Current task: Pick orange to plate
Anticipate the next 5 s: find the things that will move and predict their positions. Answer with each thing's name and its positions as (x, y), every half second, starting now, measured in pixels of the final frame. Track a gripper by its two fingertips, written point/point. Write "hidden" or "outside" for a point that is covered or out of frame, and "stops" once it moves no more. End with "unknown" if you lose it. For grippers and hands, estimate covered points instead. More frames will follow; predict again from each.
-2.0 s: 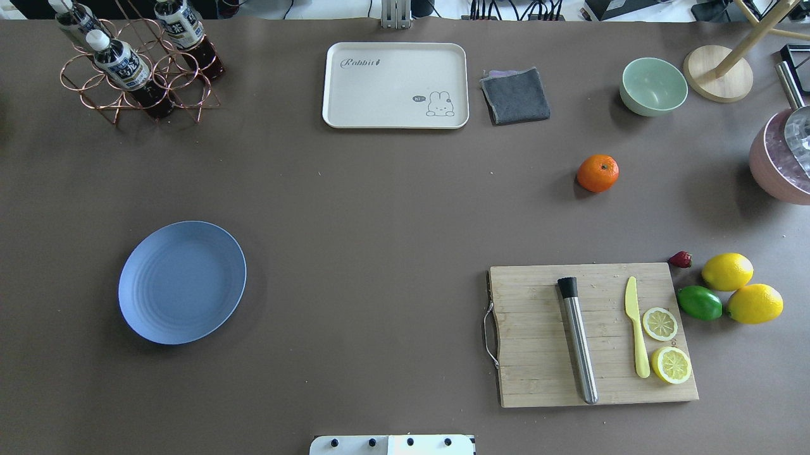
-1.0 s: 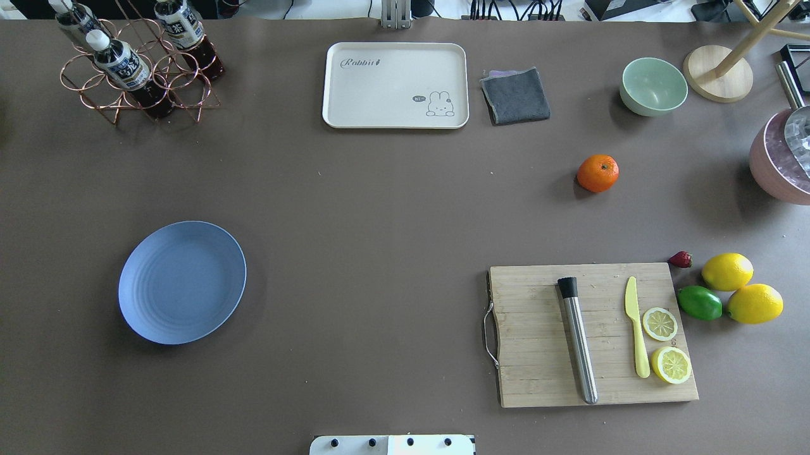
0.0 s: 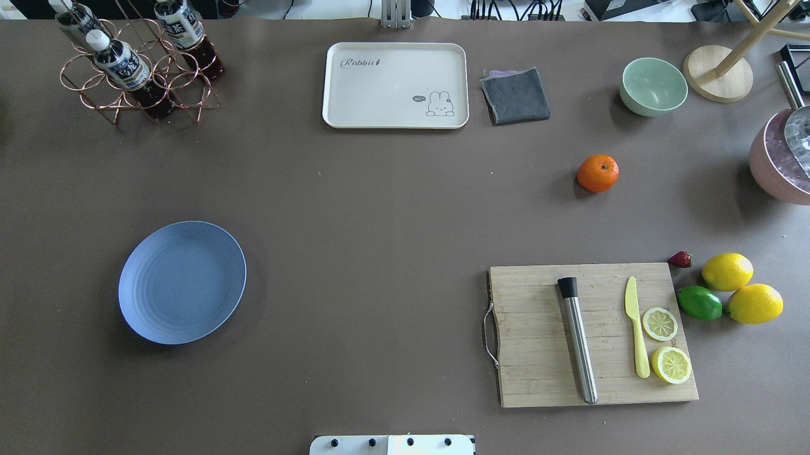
blue plate: (182, 282) (182, 282) (182, 282) (182, 282) (182, 282) (182, 282) (182, 282) (188, 269) (247, 222) (308, 207) (367, 216)
robot's left gripper: outside outside outside outside/(14, 206) (73, 247)/(106, 247) (129, 283)/(161, 282) (148, 288)/(165, 288) (154, 280)/(155, 280) (215, 229)/(217, 229) (316, 227)/(318, 226) (350, 236)/(351, 236)
robot's right gripper: outside outside outside (750, 160)/(798, 155) (712, 162)/(758, 161) stops

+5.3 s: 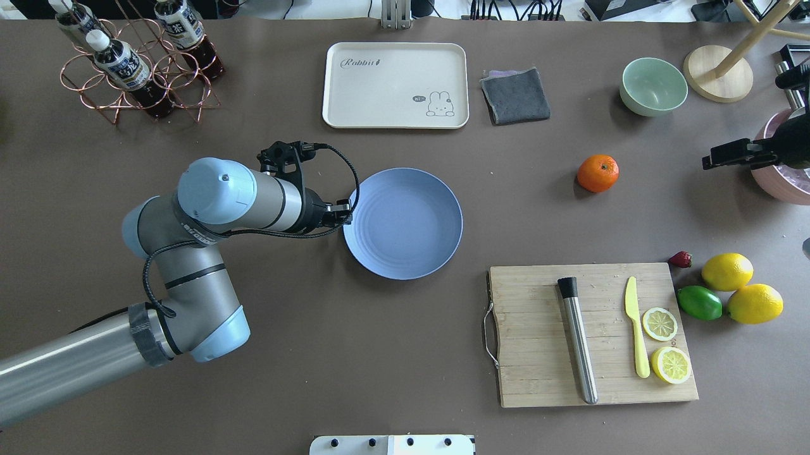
orange: (597, 173) (597, 173) (597, 173) (597, 173) (597, 173) (597, 173) (594, 172) (557, 171) (490, 179) (426, 202) (398, 219)
robot's left gripper: (343, 234)/(351, 233) (224, 201)/(265, 198) (59, 174)/(101, 177) outside outside outside outside outside outside outside outside
robot's right gripper: (707, 163)/(753, 161) (685, 151)/(731, 149) (634, 137)/(683, 135) (589, 135)/(635, 132) (577, 163)/(622, 159) (581, 173)/(624, 168) (576, 174)/(616, 171) (554, 168)/(589, 167) (460, 177)/(497, 184) (391, 209)/(426, 220) (384, 218)/(419, 228)

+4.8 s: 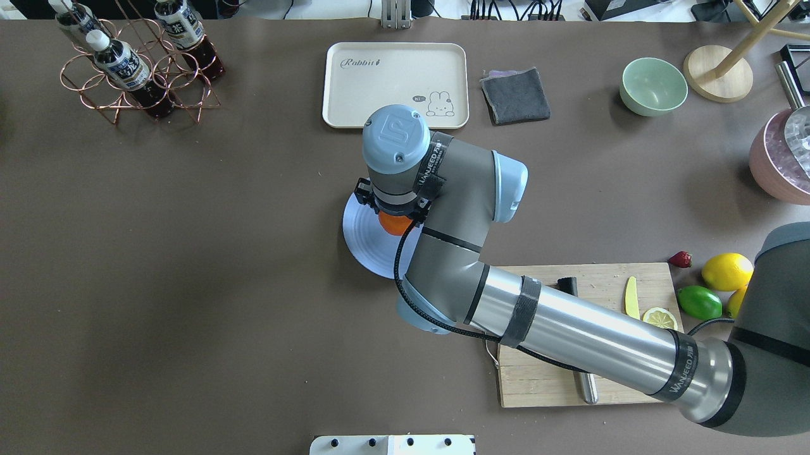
robot's right gripper: (382, 216)/(417, 226) (387, 219)/(421, 228) (386, 191)/(431, 202) (482, 132)/(529, 139) (657, 101)/(707, 99) outside outside outside outside outside outside

